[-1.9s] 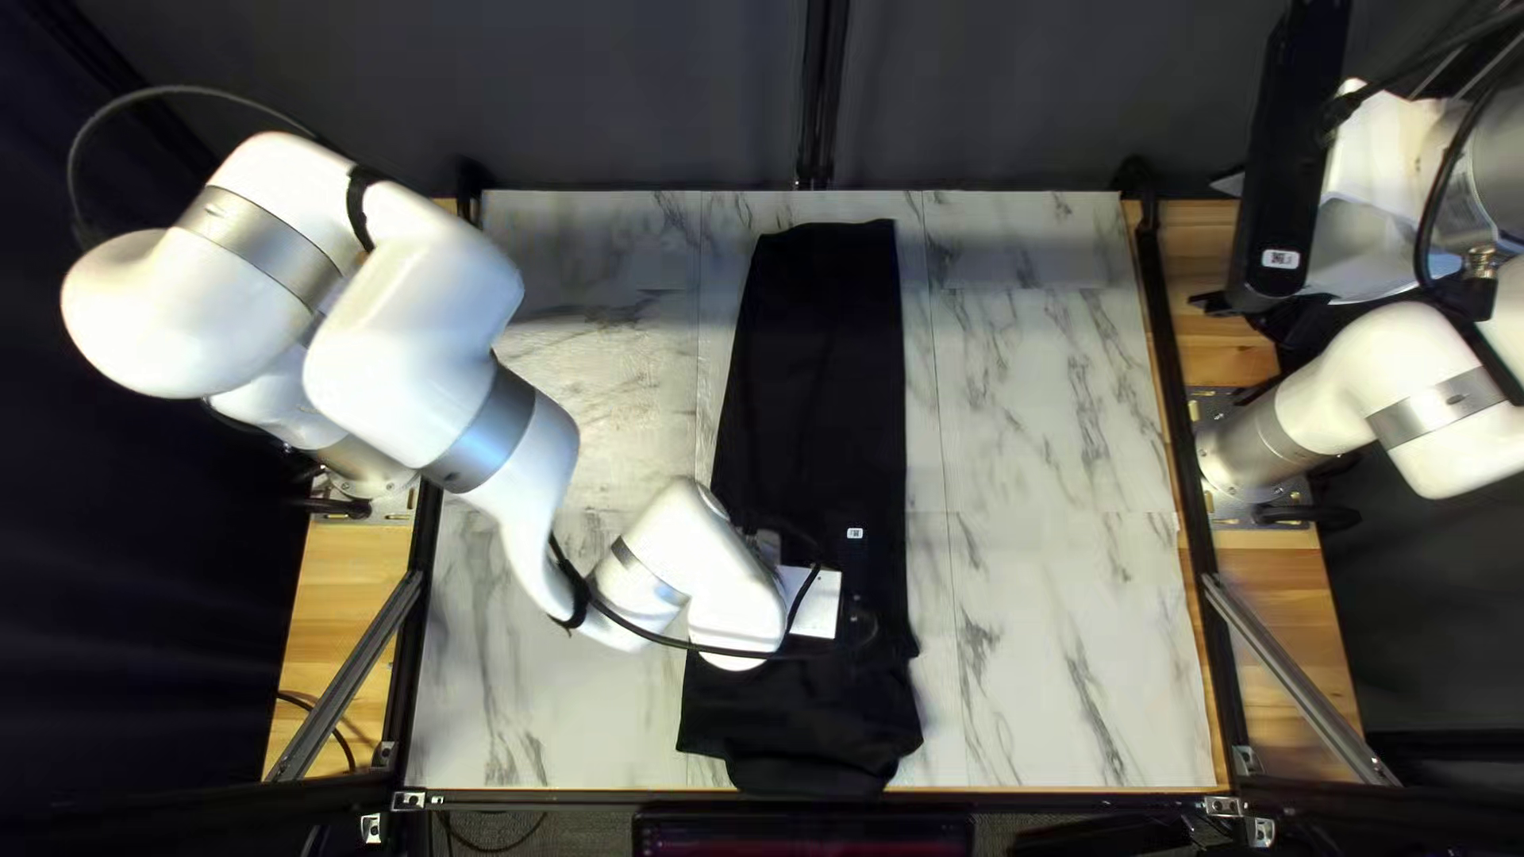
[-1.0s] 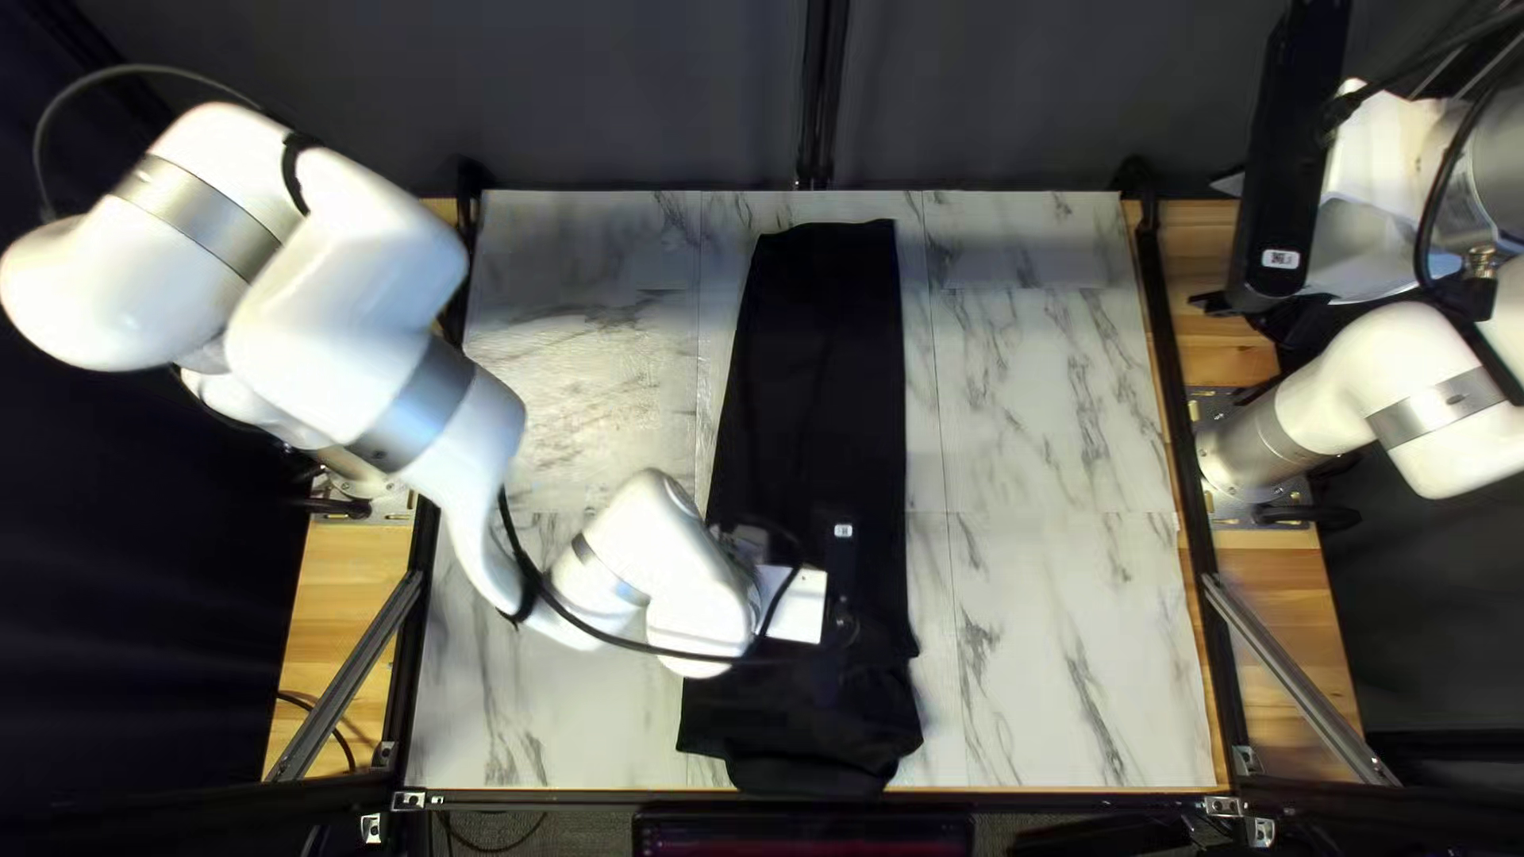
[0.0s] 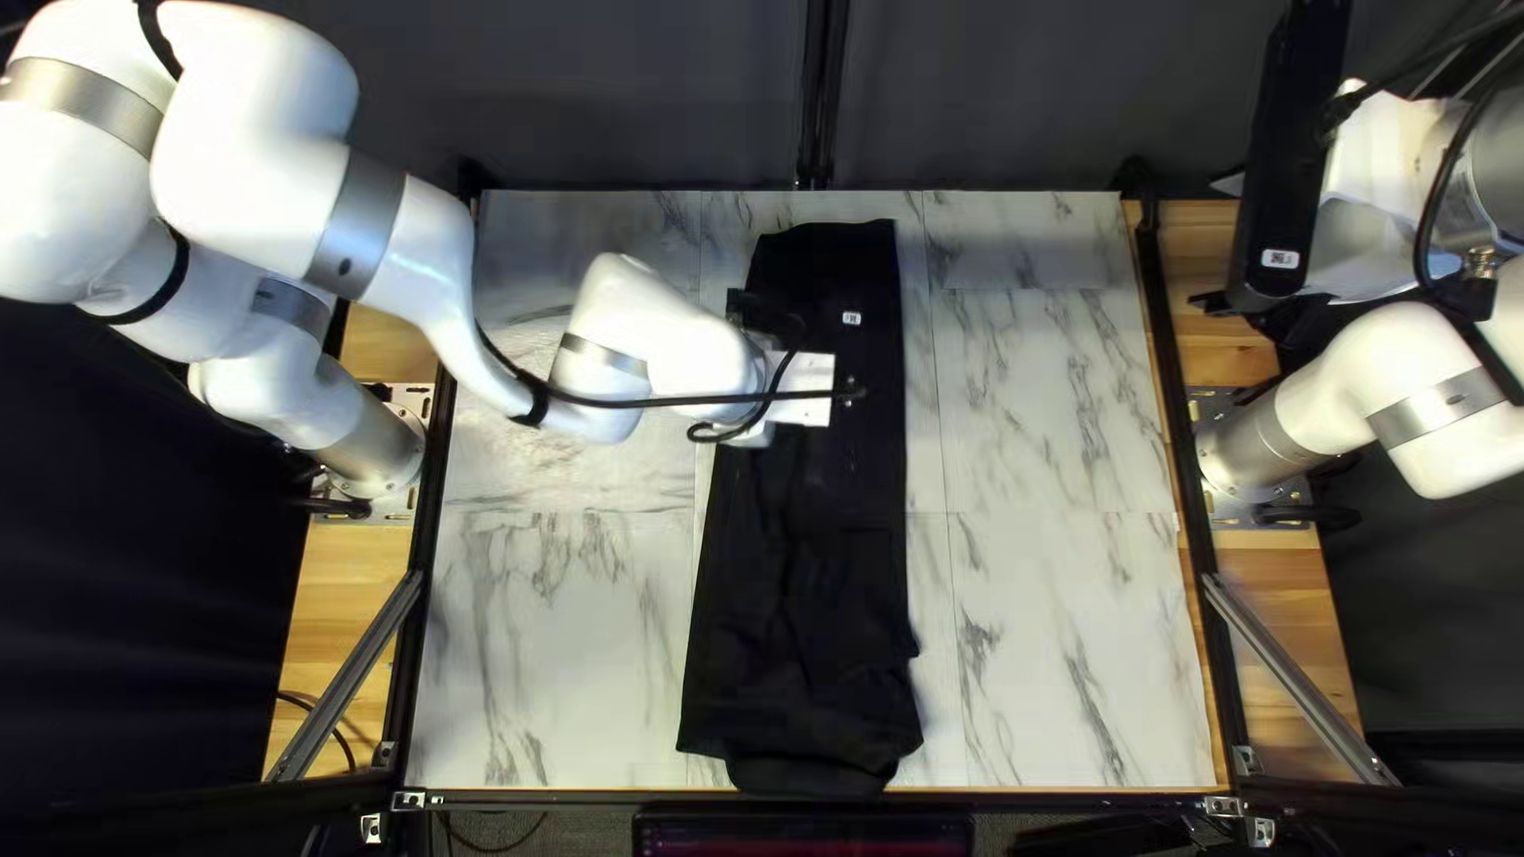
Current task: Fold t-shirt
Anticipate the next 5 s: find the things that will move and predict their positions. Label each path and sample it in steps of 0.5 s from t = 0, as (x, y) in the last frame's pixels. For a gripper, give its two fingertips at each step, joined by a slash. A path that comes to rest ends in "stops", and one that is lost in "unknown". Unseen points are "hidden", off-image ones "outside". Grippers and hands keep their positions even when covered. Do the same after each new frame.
left gripper: (760, 407)/(757, 452) (761, 293)/(754, 334) (756, 284)/(750, 324) (752, 274)/(748, 309) (751, 262)/(748, 298) (750, 250)/(748, 286) (753, 259)/(749, 293) (756, 260)/(751, 293) (759, 250)/(754, 282) (762, 241)/(757, 272) (753, 259)/(748, 293)

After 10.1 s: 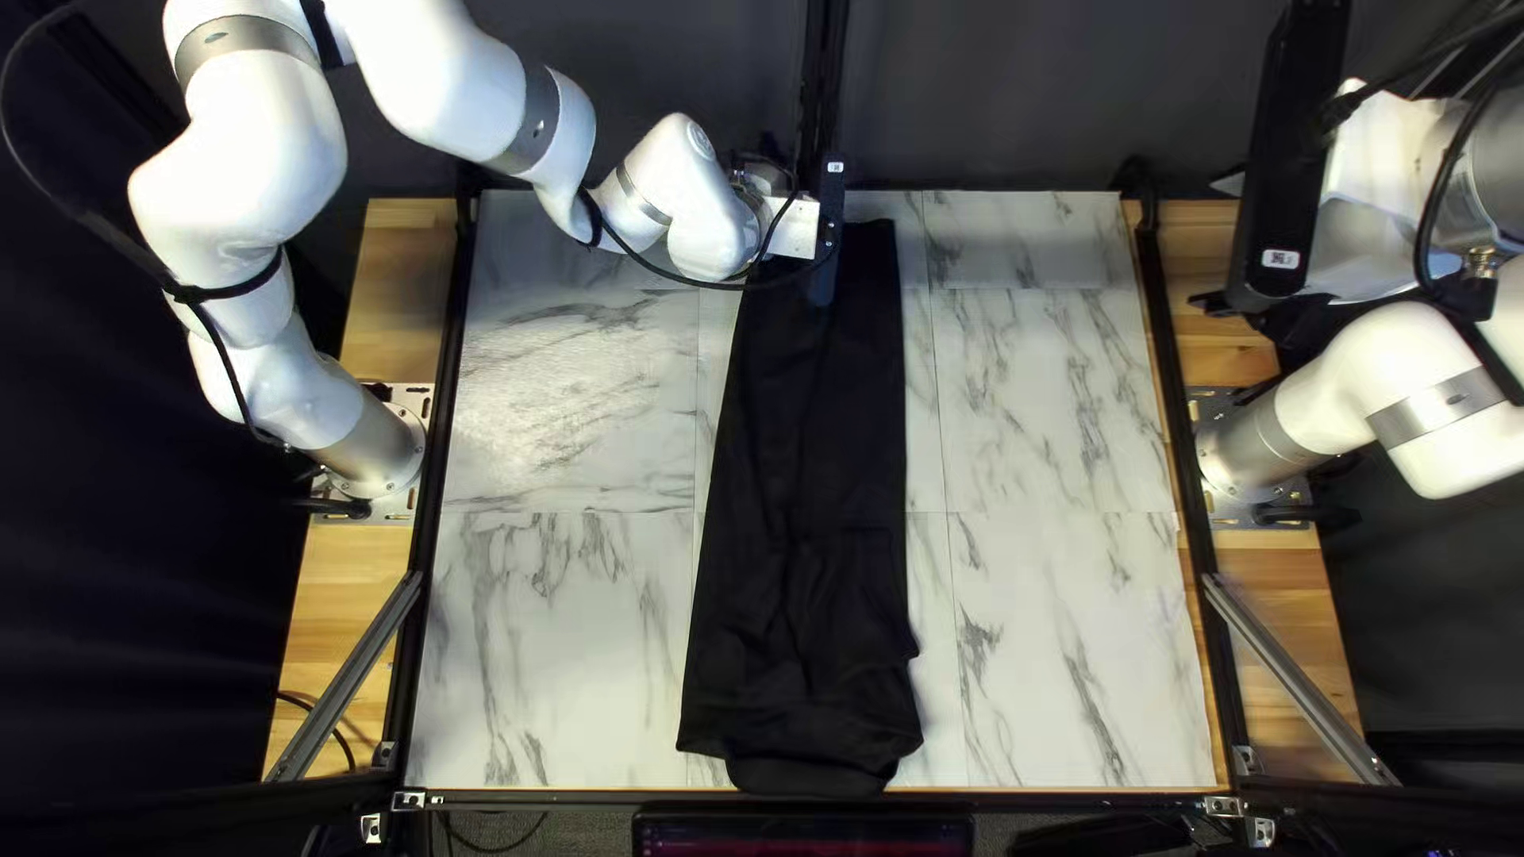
left gripper: (762, 236)/(757, 264) (755, 246)/(752, 274) (753, 253)/(750, 276) (753, 259)/(752, 268) (756, 250)/(756, 257) (770, 241)/(770, 248) (791, 245)/(791, 252) (812, 224)/(812, 231) (801, 215)/(801, 223) (800, 202)/(800, 210) (822, 198)/(817, 217)

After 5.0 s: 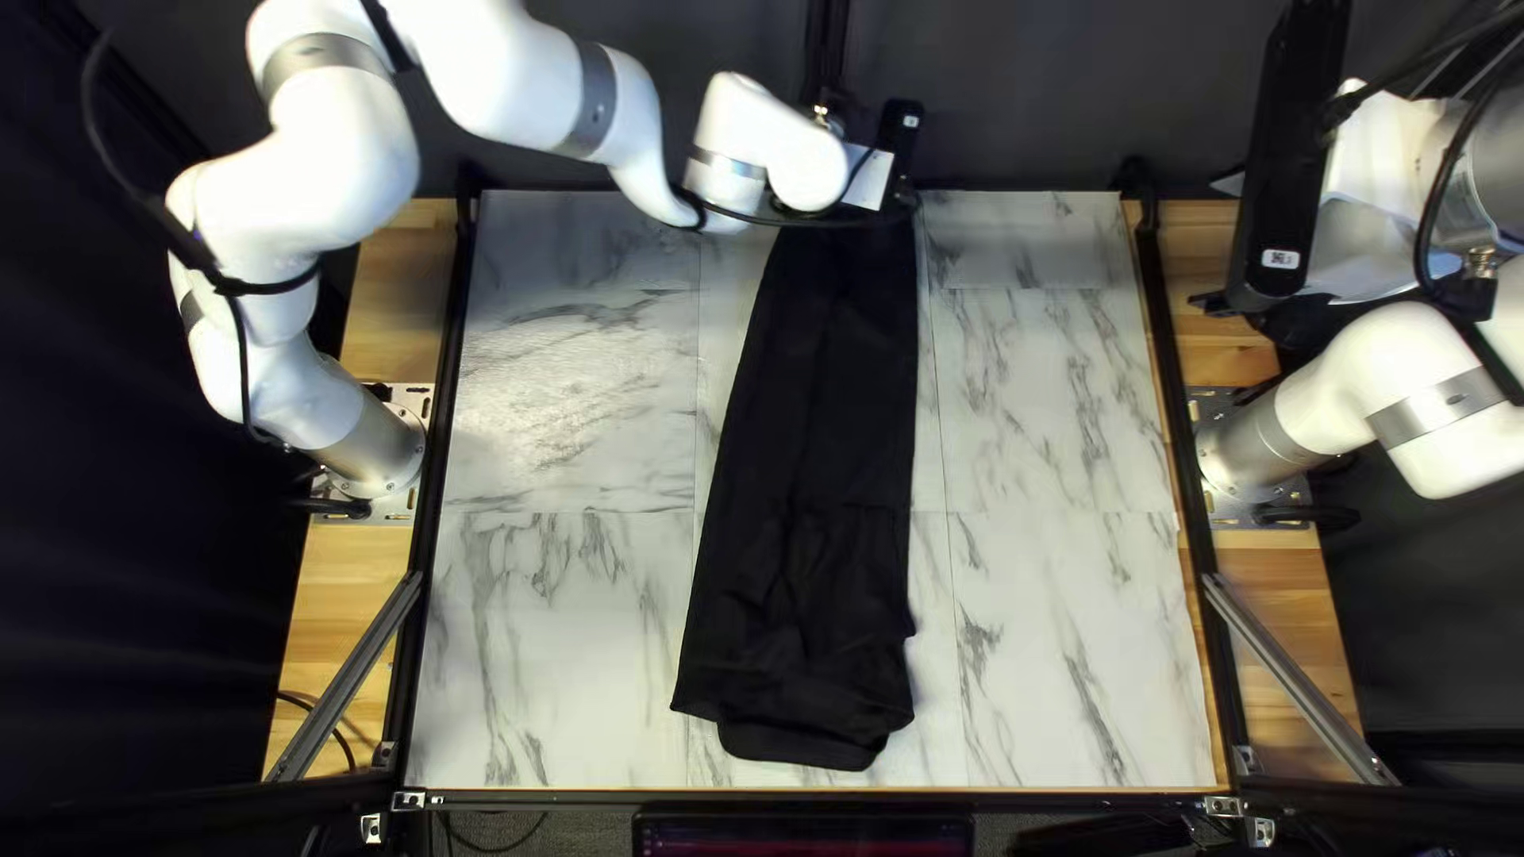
left gripper: (822, 198)/(817, 217) (815, 195)/(808, 223) (764, 200)/(755, 231) (778, 216)/(767, 247) (792, 232)/(778, 263) (803, 234)/(788, 264) (812, 231)/(798, 259) (809, 235)/(797, 259) stops

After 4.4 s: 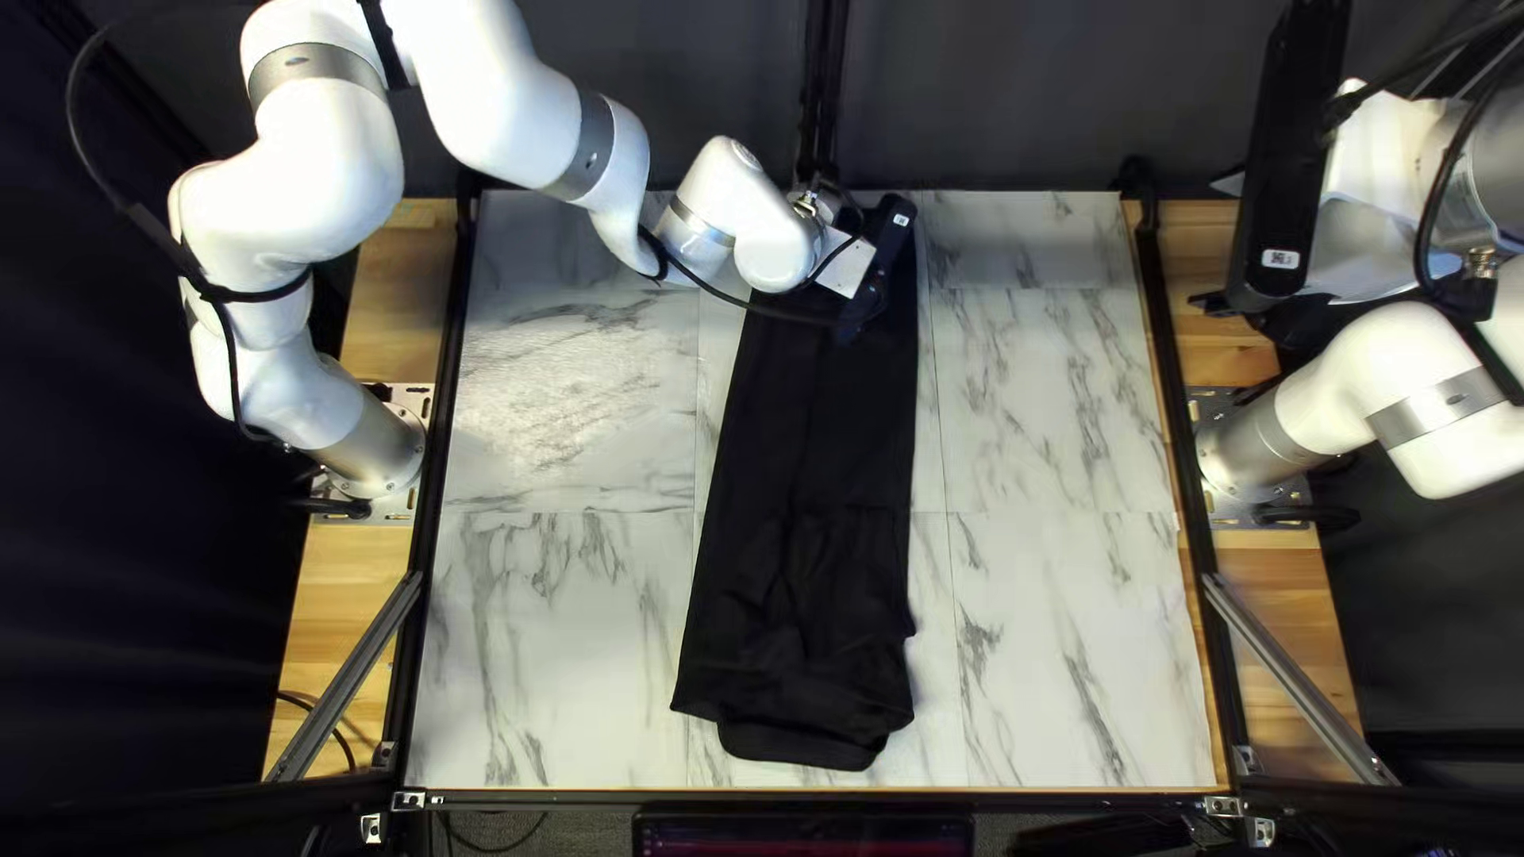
left gripper: (803, 243)/(795, 257) (800, 237)/(791, 256) (798, 230)/(786, 254) (795, 224)/(781, 252) (704, 288)/(690, 320) (569, 222)/(595, 242) (452, 181)/(509, 193) (395, 176)/(462, 190) stops
right gripper: (1195, 302)/(1234, 252) (1195, 302)/(1234, 252) (1195, 302)/(1234, 252) (1195, 302)/(1234, 252) (1195, 302)/(1234, 252) (1195, 302)/(1234, 252) (1195, 302)/(1234, 252) (1195, 302)/(1234, 252) (1168, 308)/(1200, 258) (1098, 321)/(1116, 271) (1028, 334)/(1032, 284)

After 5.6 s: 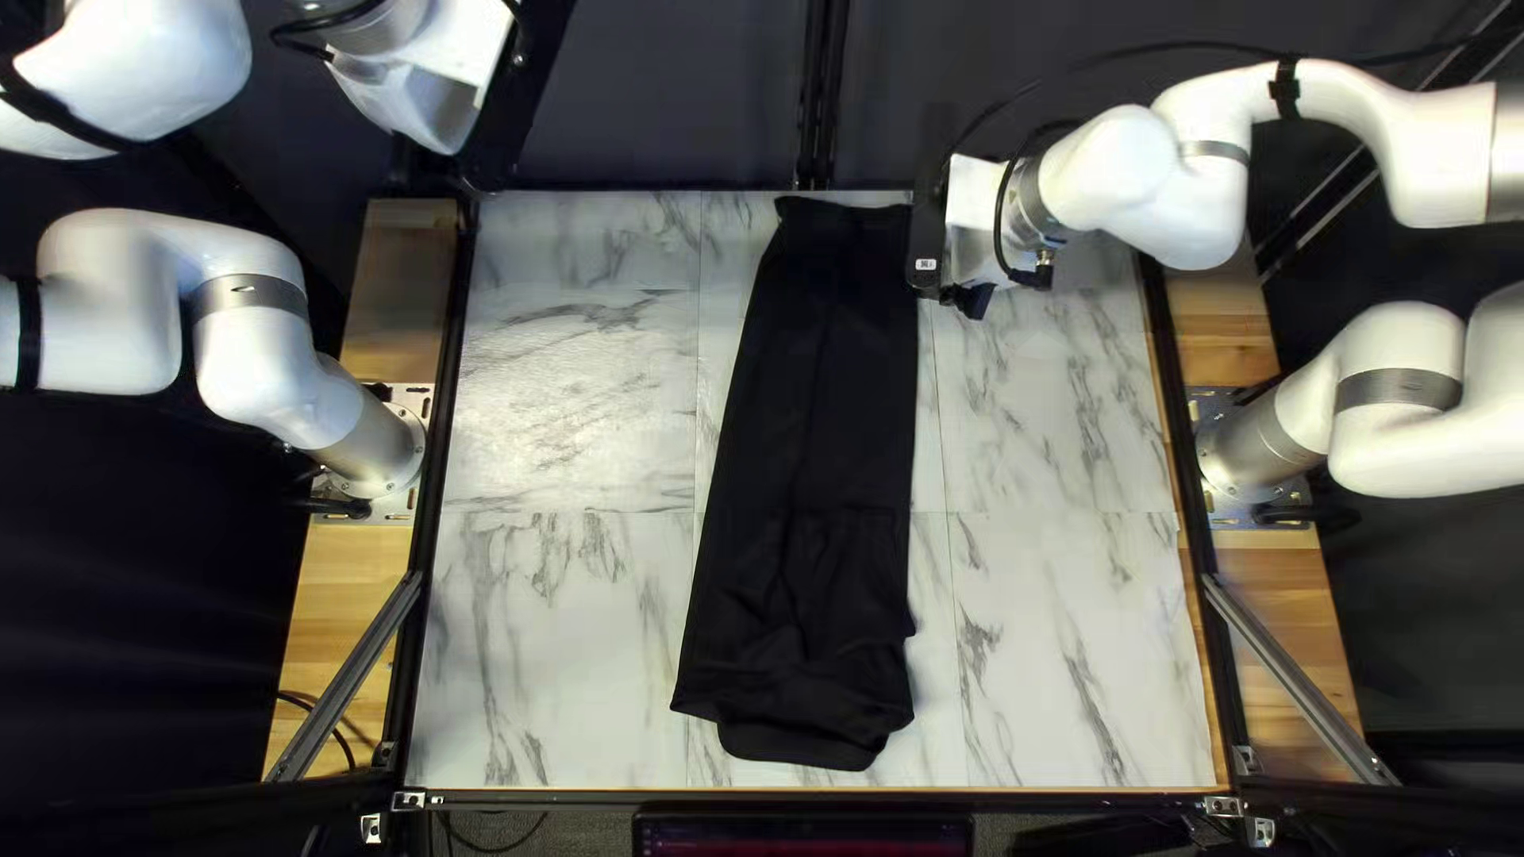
right gripper: (969, 317)/(972, 271) (938, 273)/(938, 232) (924, 249)/(928, 213) (920, 247)/(920, 211) (919, 256)/(917, 220) (917, 251)/(915, 223) (913, 244)/(913, 226) (910, 237)/(910, 228) (908, 254)/(908, 246) (906, 276)/(906, 269) (913, 327)/(913, 320)

